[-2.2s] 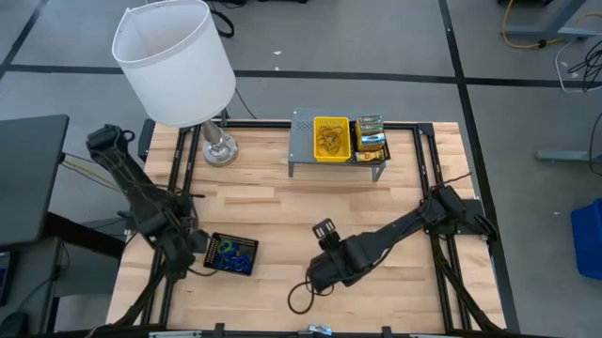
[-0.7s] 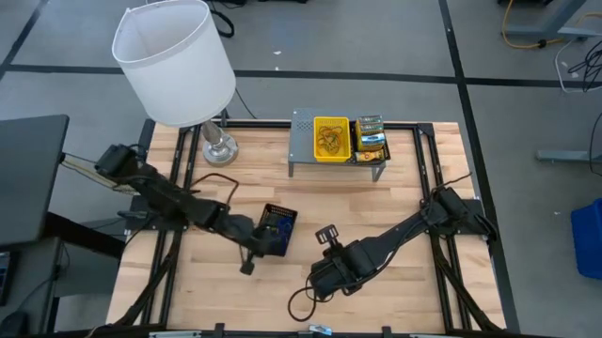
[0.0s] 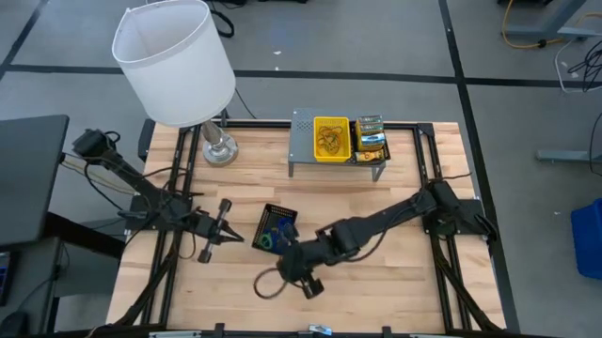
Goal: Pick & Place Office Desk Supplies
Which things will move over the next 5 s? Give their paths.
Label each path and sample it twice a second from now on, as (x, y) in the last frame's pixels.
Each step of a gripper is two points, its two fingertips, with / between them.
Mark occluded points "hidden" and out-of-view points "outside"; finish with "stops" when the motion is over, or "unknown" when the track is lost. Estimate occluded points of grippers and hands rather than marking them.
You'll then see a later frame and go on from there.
black basket with blue and green rings: (275, 229) (275, 229) (274, 226) (274, 223) (275, 223) (276, 222) (279, 200) (283, 178) (293, 155) (300, 143) (304, 137)
robot's left gripper: (245, 241)/(245, 241) (249, 224)/(249, 225) stops
robot's right gripper: (283, 272)/(282, 269) (270, 258)/(267, 243) (276, 259)/(274, 246) (281, 250)/(279, 243) (277, 244)/(277, 243) (288, 243)/(288, 243) (290, 222)/(290, 221) (294, 200)/(294, 199) (300, 177)/(300, 176) (308, 161)/(308, 161) (311, 156)/(311, 156)

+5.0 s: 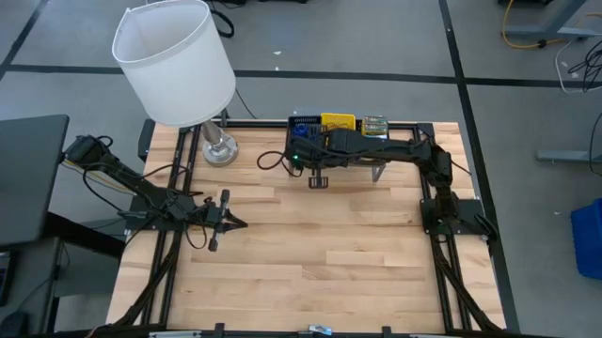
robot's right gripper: (311, 156)/(311, 156) (310, 157)/(310, 153) (287, 161)/(287, 151) (258, 202)/(257, 190) (307, 154)/(309, 143) (317, 147)/(320, 137) (327, 140)/(332, 131) (324, 147)/(329, 137) (320, 150)/(324, 141) (312, 166)/(314, 156) (287, 259)/(280, 245)

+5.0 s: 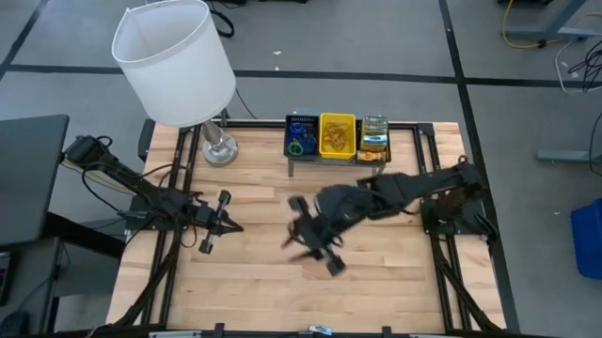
robot's left gripper: (245, 230)/(245, 231) (236, 226)/(236, 227) (241, 225)/(241, 225) (243, 221)/(243, 222) (244, 220)/(244, 221) (245, 219)/(244, 220) (243, 218)/(243, 219) (232, 215)/(232, 215) (218, 236)/(218, 236) (226, 223)/(226, 224) (236, 200)/(236, 201)
robot's right gripper: (287, 259)/(280, 245) (308, 290)/(299, 277) (353, 267)/(346, 255) (382, 255)/(376, 244) (376, 235)/(372, 224) (374, 211)/(372, 201) (379, 210)/(377, 200) stops

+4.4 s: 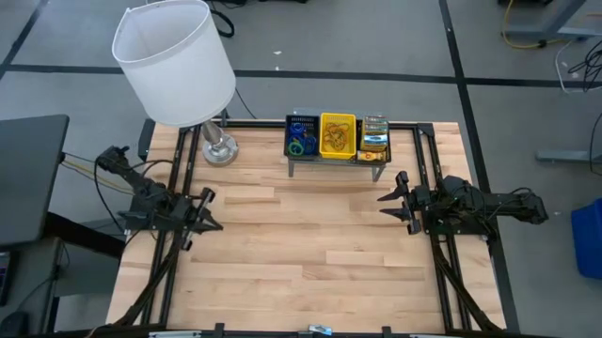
robot's left gripper: (223, 230)/(222, 231) (235, 201)/(235, 202) (236, 205)/(236, 205) (236, 205)/(236, 205) (234, 211)/(234, 213) stops

